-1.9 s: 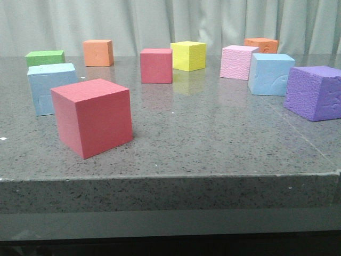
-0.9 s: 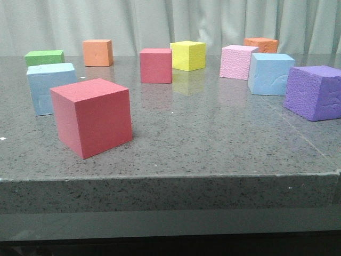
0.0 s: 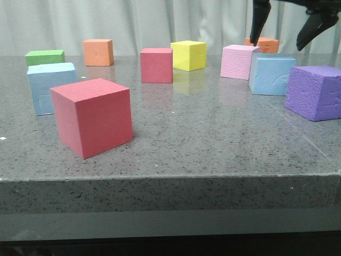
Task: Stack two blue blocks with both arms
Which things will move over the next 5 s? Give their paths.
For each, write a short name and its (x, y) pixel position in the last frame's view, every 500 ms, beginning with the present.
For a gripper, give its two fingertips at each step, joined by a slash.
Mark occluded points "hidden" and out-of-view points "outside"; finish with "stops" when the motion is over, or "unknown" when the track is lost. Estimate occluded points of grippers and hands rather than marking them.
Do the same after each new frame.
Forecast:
light blue foam block: (270, 75) (273, 70) (270, 55) (225, 48) (169, 79) (166, 85) stops
right gripper: (254, 45)/(299, 50) (255, 52)/(295, 52) (250, 46)/(286, 41) (204, 39)/(240, 32) (147, 72)/(184, 64) (142, 76)/(186, 71) (142, 57)/(181, 57) (147, 11)/(185, 18) outside outside outside

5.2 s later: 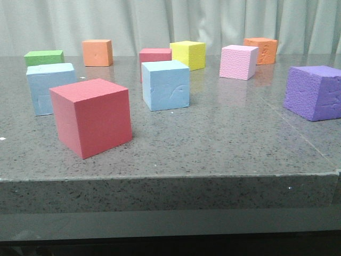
light blue foam block: (53, 89) (53, 89) (53, 89) (53, 89) (53, 89) (53, 88) (53, 88) (60, 82) (102, 51) (143, 19) (157, 22)
left gripper: outside outside (12, 28)/(72, 12) (17, 57)/(77, 46) (20, 76)/(79, 67) (23, 81)/(79, 73) (27, 84)/(79, 77) (37, 80)/(85, 75) (79, 49)/(125, 42) (120, 18)/(165, 9) (135, 21)/(181, 12)

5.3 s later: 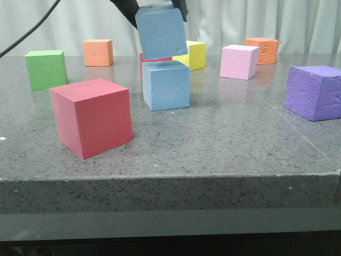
light blue foam block: (161, 31) (163, 42) (161, 44) stops
left gripper: (139, 29)/(185, 21) (140, 41)/(186, 32) (139, 38)/(190, 27) (139, 29)/(194, 18) (139, 17)/(195, 9) outside outside outside outside outside outside

